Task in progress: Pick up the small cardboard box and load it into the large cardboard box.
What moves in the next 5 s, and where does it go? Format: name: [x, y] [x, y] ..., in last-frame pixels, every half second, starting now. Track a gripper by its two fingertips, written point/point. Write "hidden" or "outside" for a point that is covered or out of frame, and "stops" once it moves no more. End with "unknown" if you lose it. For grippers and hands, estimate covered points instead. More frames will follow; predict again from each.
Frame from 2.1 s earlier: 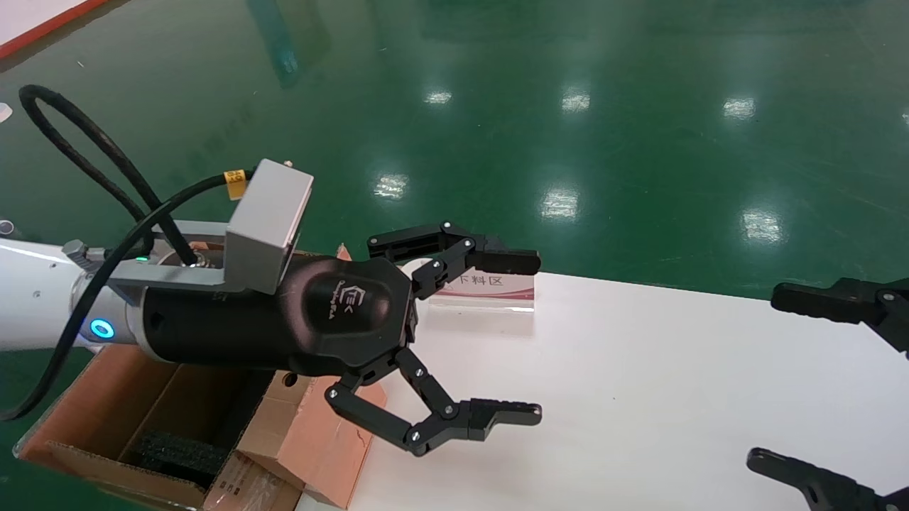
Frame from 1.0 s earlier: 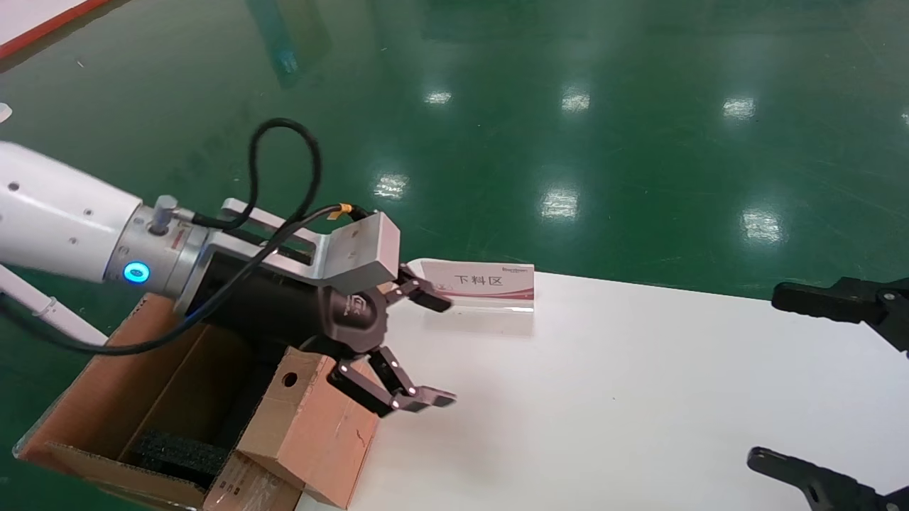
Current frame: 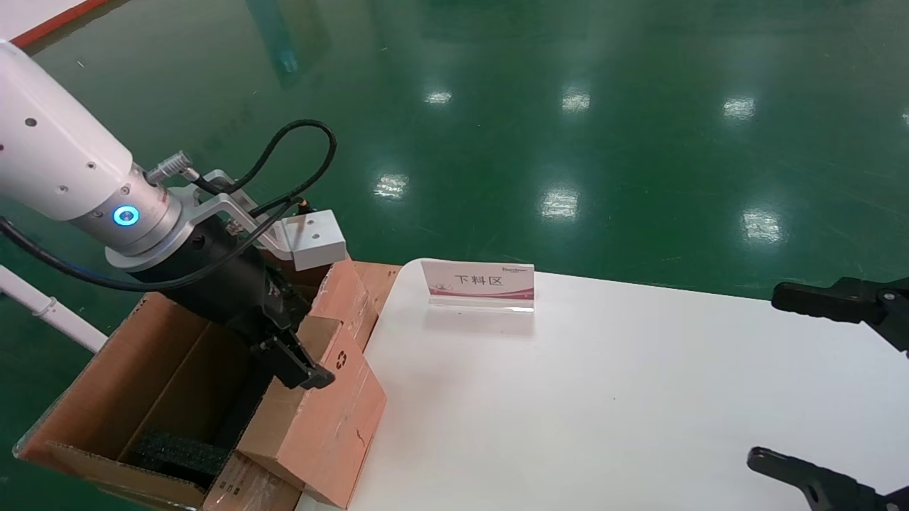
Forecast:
small cardboard box: [313, 412] [313, 412] [312, 412] [311, 414] [311, 414] [311, 414] [311, 414] [311, 415] [308, 419] [321, 373] [295, 246]
robot's left gripper: [336, 388]/[326, 327] [314, 411]/[302, 351] [303, 422]/[290, 364] [305, 425]/[291, 365] [307, 441]/[295, 381] [309, 450]/[299, 389] [309, 449]/[299, 389] [310, 447]/[301, 393] [311, 438]/[305, 405] [333, 394]/[329, 379] [300, 237]/[295, 226]
robot's right gripper: [869, 483]/[882, 326] [869, 483]/[882, 326] [869, 483]/[882, 326] [869, 483]/[882, 326] [869, 483]/[882, 326] [869, 482]/[882, 326] [869, 482]/[882, 326] [863, 474]/[876, 329] [844, 442]/[854, 344] [832, 405]/[837, 368] [832, 390]/[833, 381]

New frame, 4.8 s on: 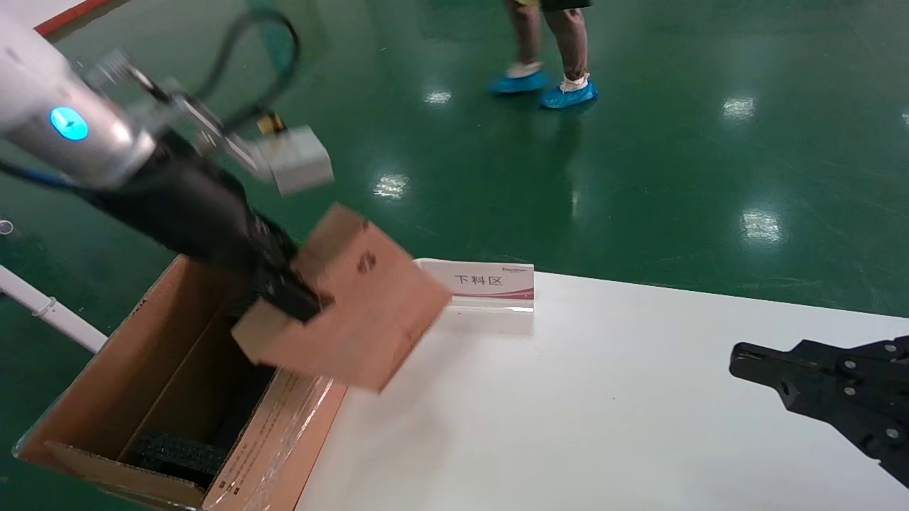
small cardboard box: [342, 299] [223, 165] [182, 236] [140, 308] [119, 343] [115, 349] [118, 345] [121, 351] [118, 353] [124, 357] [136, 355]
large open cardboard box: [210, 380] [210, 380] [210, 380] [210, 380] [210, 380] [210, 380] [209, 380] [209, 380] [203, 382] [196, 383] [190, 380]
robot's left gripper: [332, 303]/[328, 291] [222, 191]/[216, 181] [136, 270]/[131, 260] [138, 326]/[133, 317] [137, 345]/[131, 338] [131, 342]/[125, 336] [128, 341]/[122, 334] [129, 344]/[123, 338] [128, 350]/[122, 344] [141, 353]/[134, 348] [154, 343]/[147, 338]
robot's right gripper: [832, 393]/[834, 378] [832, 389]/[833, 382] [832, 389]/[833, 382] [832, 389]/[833, 382] [832, 393]/[834, 379] [834, 416]/[841, 360] [852, 458]/[864, 336] [868, 479]/[880, 326] stops

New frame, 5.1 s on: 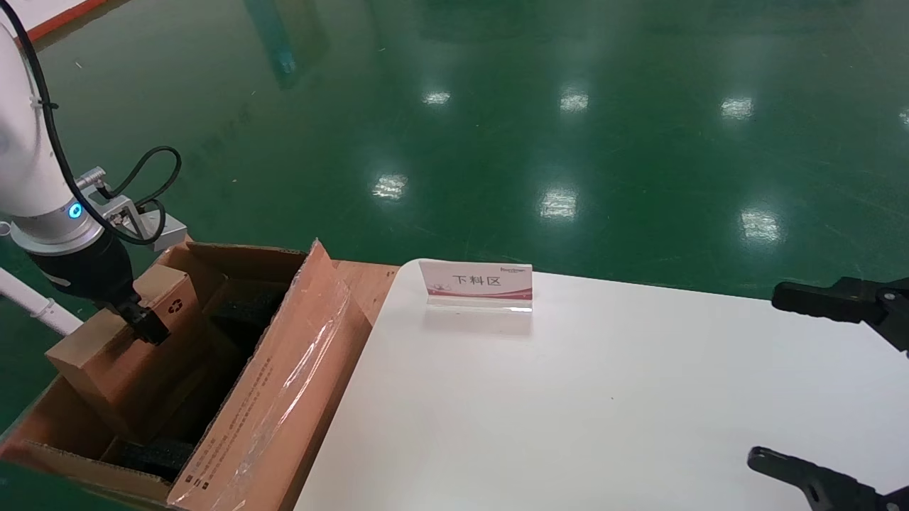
small cardboard box: [139, 355] [152, 344] [161, 325] [156, 349] [151, 353] [179, 375] [208, 396] [226, 409] stops
large open cardboard box: [189, 379] [203, 382] [203, 382] [202, 382] [192, 379] [199, 380] [206, 380] stops
robot's left gripper: [156, 339]/[150, 334] [168, 318]/[162, 313] [171, 316]/[164, 311] [166, 336]/[160, 331] [164, 343]/[158, 338] [164, 344]/[157, 339] [168, 347]/[152, 335] [197, 332]/[167, 307] [277, 275]/[251, 241] [343, 294]/[326, 253] [453, 350]/[444, 298]

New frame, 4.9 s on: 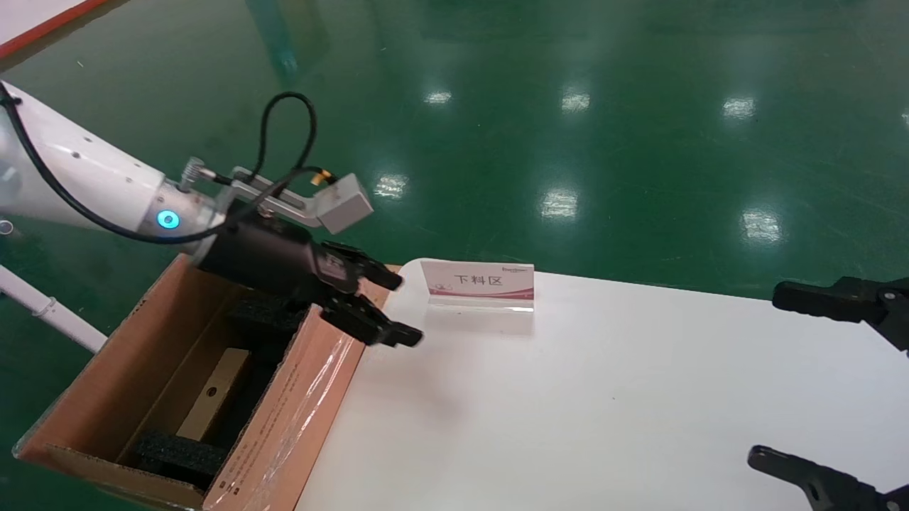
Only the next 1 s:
robot's left gripper: [432, 340]/[422, 291] [521, 385]/[516, 316] [562, 413]/[564, 312]

